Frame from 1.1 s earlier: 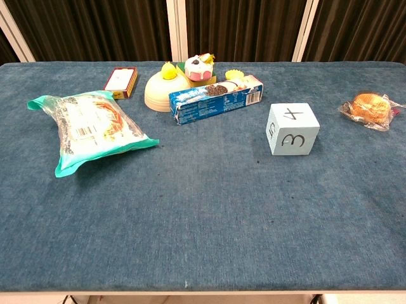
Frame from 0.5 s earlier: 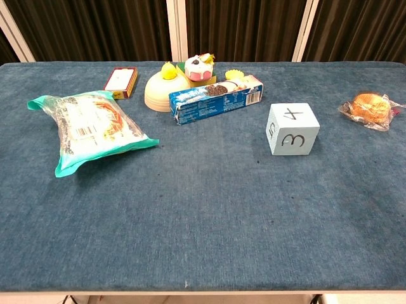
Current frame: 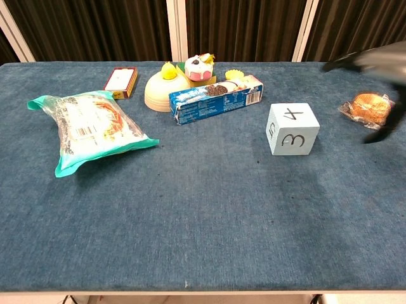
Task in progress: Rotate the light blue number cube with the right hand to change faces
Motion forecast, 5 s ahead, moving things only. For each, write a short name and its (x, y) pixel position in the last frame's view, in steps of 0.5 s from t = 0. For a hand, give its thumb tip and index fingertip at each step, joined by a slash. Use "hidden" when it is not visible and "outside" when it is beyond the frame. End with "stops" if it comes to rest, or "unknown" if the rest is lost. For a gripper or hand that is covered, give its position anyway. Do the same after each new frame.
light blue number cube: (292, 129) (292, 129) (292, 129) (282, 122) (280, 116) (286, 125) (291, 135) (291, 135) (291, 135) (288, 134) (282, 124)
right robot hand: (365, 141)/(323, 69) (300, 149)/(265, 91) (287, 145)/(268, 104) (274, 134)/(265, 97) (274, 124)/(272, 89) (286, 134)/(283, 98) (305, 144)/(295, 98) (321, 142)/(308, 91) (304, 148)/(295, 102) (280, 149)/(271, 110) (273, 135)/(266, 102)

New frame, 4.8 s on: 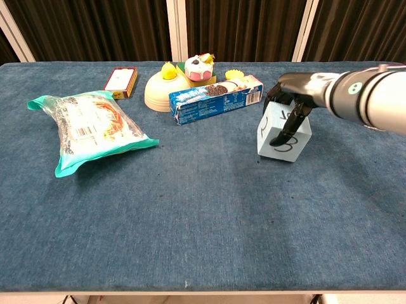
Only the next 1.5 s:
light blue number cube: (284, 132) (281, 113) (288, 125) (297, 135)
right robot hand: (271, 144)/(265, 112) (275, 121)/(267, 87) (285, 130)/(277, 100) (299, 137)/(289, 99)

